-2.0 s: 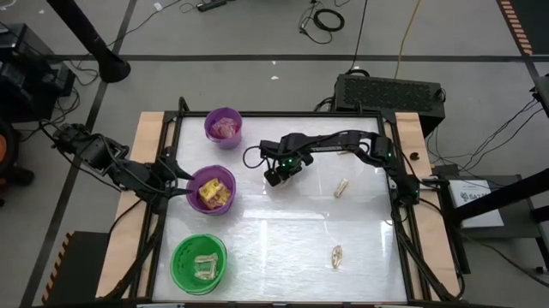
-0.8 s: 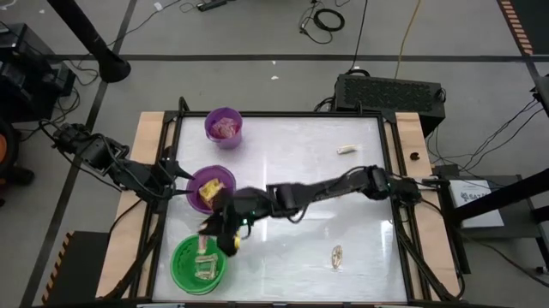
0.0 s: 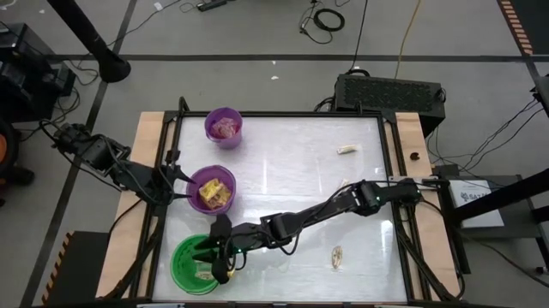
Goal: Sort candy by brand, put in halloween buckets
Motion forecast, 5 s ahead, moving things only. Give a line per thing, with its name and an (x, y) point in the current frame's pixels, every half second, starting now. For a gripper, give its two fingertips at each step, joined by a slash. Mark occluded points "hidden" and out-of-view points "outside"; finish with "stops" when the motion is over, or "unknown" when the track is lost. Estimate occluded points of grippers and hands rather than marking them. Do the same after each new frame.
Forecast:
cream wrapped candy: (347, 150) (347, 150) (347, 150) (347, 150) (346, 149) (345, 148) (344, 147) (343, 146) (343, 147) (338, 150) (311, 157)
robot's left gripper: (196, 184)/(193, 197) (198, 185)/(195, 197) (206, 181)/(205, 193) (201, 182)/(203, 192) (202, 171)/(205, 181) (202, 168)/(206, 177) (202, 168)/(206, 177) (202, 168)/(206, 177) (202, 169)/(206, 179) (202, 169)/(206, 179) (202, 174)/(204, 186)
robot's right gripper: (192, 256)/(194, 248) (217, 230)/(221, 222) (291, 170)/(297, 162) (328, 154)/(333, 145) (352, 156)/(355, 147) (343, 152)/(346, 143) (342, 151)/(345, 143) (340, 151)/(344, 142) (340, 150)/(343, 143) (342, 152)/(344, 149) (312, 158)/(314, 155)

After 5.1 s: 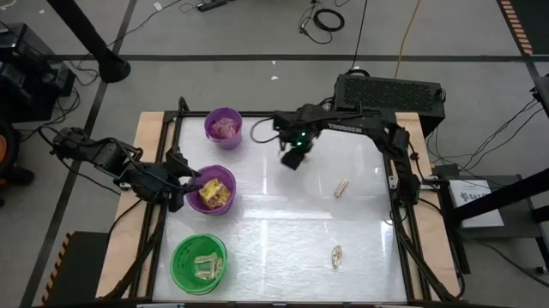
cream wrapped candy: (302, 159) (238, 206) (210, 234) (205, 249) (205, 264) stops
robot's left gripper: (202, 176)/(203, 187) (200, 181)/(199, 193) (200, 187)/(196, 199) (200, 190)/(196, 202) (200, 190)/(197, 203) (202, 189)/(200, 201) (203, 186)/(202, 198) (203, 183)/(203, 195) stops
robot's right gripper: (300, 160)/(302, 157) (226, 195)/(228, 192) (197, 254)/(197, 250) (195, 258)/(196, 255) (197, 260)/(199, 251) (226, 243)/(228, 234) (301, 191)/(306, 182) (332, 178)/(339, 173) (342, 180)/(350, 180) stops

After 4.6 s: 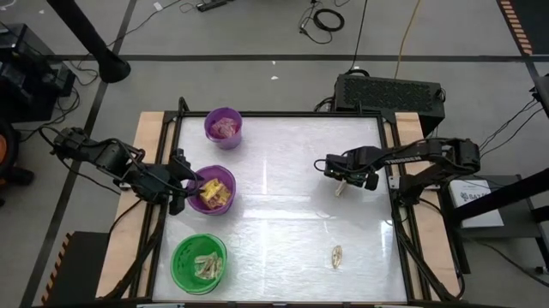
cream wrapped candy: (341, 187) (341, 187) (341, 187) hidden (262, 162) hidden hidden hidden hidden (201, 267) (201, 267)
robot's right gripper: (342, 179)/(350, 181) (343, 180)/(351, 182) (342, 180)/(348, 182) (330, 175)/(330, 175) (268, 149)/(268, 149) (213, 205)/(213, 205) (185, 257)/(185, 257) (186, 260)/(186, 256) (187, 253)/(188, 244) (246, 232)/(248, 224) (297, 248)/(300, 240)

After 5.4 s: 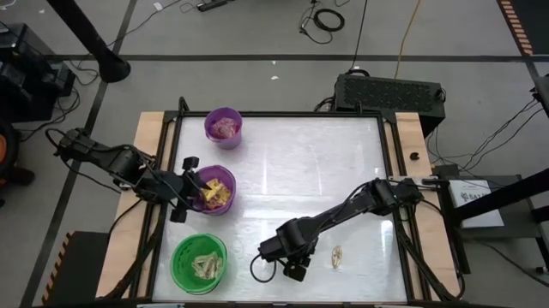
cream wrapped candy: (336, 257) (336, 257) (336, 257) (336, 257) (336, 257) (336, 257) (336, 257) (335, 256) (332, 256) (281, 237) (213, 238)
robot's right gripper: (308, 258)/(311, 250) (306, 249)/(309, 241) (311, 233)/(314, 227) (324, 234)/(330, 230) (327, 243)/(333, 240) (328, 245)/(335, 242) (336, 247)/(344, 246) (336, 248)/(344, 246) (340, 247)/(340, 247) (284, 229)/(284, 229) (209, 225)/(209, 225)

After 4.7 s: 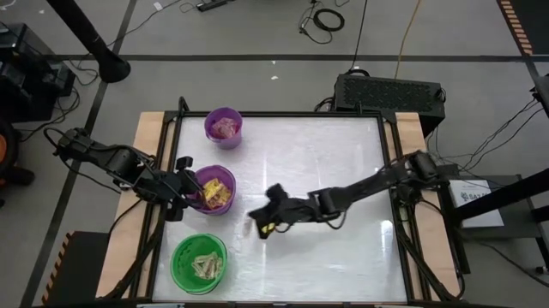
cream wrapped candy: (248, 225) (190, 246) (196, 262) (196, 262) (196, 262) (199, 260) (201, 259) stops
robot's left gripper: (204, 190)/(202, 202) (204, 190)/(202, 202) (202, 194)/(198, 205) (202, 194)/(198, 206) (202, 194)/(198, 206) (202, 194)/(198, 206) (202, 194)/(199, 206) (218, 192)/(216, 204) (219, 166)/(217, 179) (180, 144)/(179, 154) (186, 147)/(186, 156)
robot's right gripper: (252, 215)/(252, 215) (187, 232)/(187, 232) (191, 253)/(191, 253) (191, 253)/(191, 253) (191, 252)/(191, 252) (191, 249)/(191, 248) (187, 245)/(188, 237) (231, 224)/(231, 216) (264, 202)/(263, 200) (283, 181)/(283, 181) (301, 153)/(301, 153)

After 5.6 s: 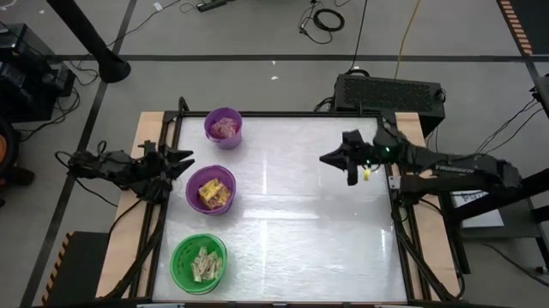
robot's left gripper: (194, 152)/(195, 160) (208, 170)/(208, 178) (211, 173)/(210, 179) (214, 175)/(215, 183) (212, 196)/(208, 204) (205, 194)/(202, 201) (209, 192)/(206, 199) stops
robot's right gripper: (318, 158)/(318, 158) (332, 168)/(332, 168) (338, 173)/(338, 173) (345, 174)/(345, 174) stops

